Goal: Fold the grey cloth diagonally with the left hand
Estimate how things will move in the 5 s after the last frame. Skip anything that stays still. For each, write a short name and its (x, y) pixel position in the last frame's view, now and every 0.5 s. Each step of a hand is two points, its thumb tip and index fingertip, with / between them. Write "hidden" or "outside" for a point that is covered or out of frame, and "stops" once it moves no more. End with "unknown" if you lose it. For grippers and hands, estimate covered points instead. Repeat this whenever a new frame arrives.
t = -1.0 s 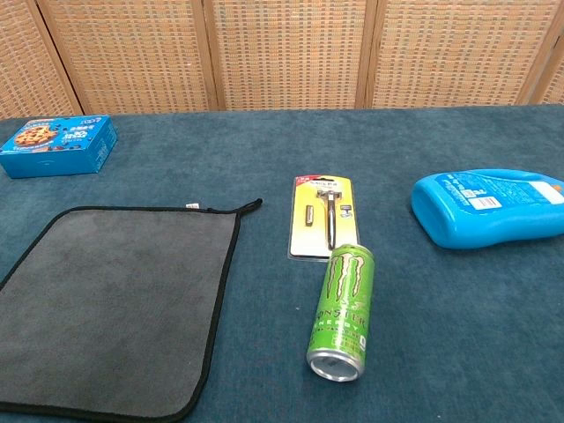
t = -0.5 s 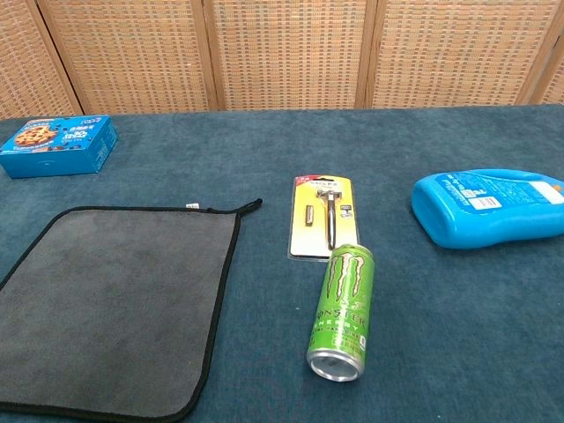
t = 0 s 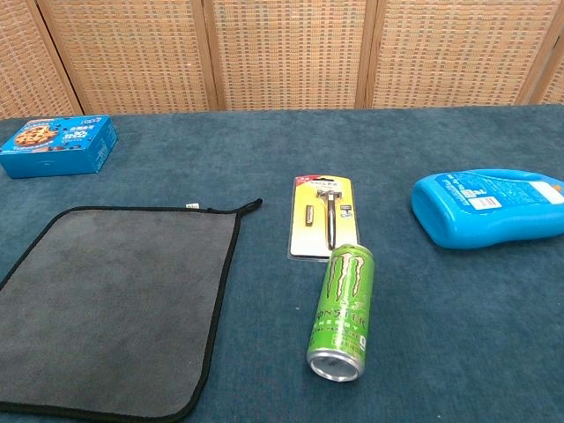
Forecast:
left robot hand: outside outside outside outside outside outside (0, 344)/(0, 317) (0, 344)/(2, 324) (0, 345)/(1, 333) (0, 342)/(0, 334) (0, 335)/(0, 326)

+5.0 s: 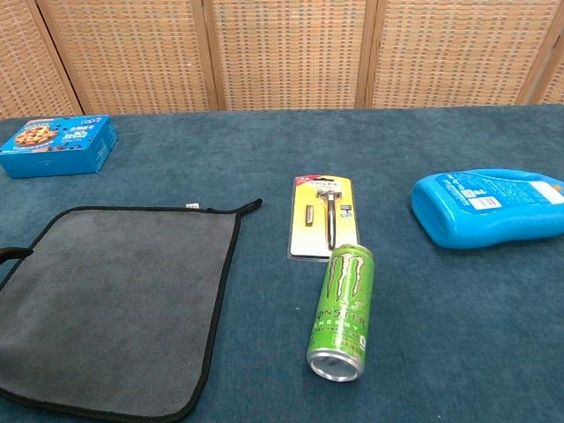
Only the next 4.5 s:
grey and green cloth: (107, 306) (107, 305) (111, 301) (125, 288) (141, 283) (151, 276) (158, 267) (164, 265) stops
left robot hand: (0, 335)/(0, 326) (0, 333)/(0, 323) (0, 312)/(0, 300) (40, 254)/(33, 243) (111, 223)/(105, 213) (153, 209)/(148, 200) (174, 199)/(169, 191) (191, 204)/(187, 198) (184, 203)/(234, 157) (166, 180)/(212, 113)

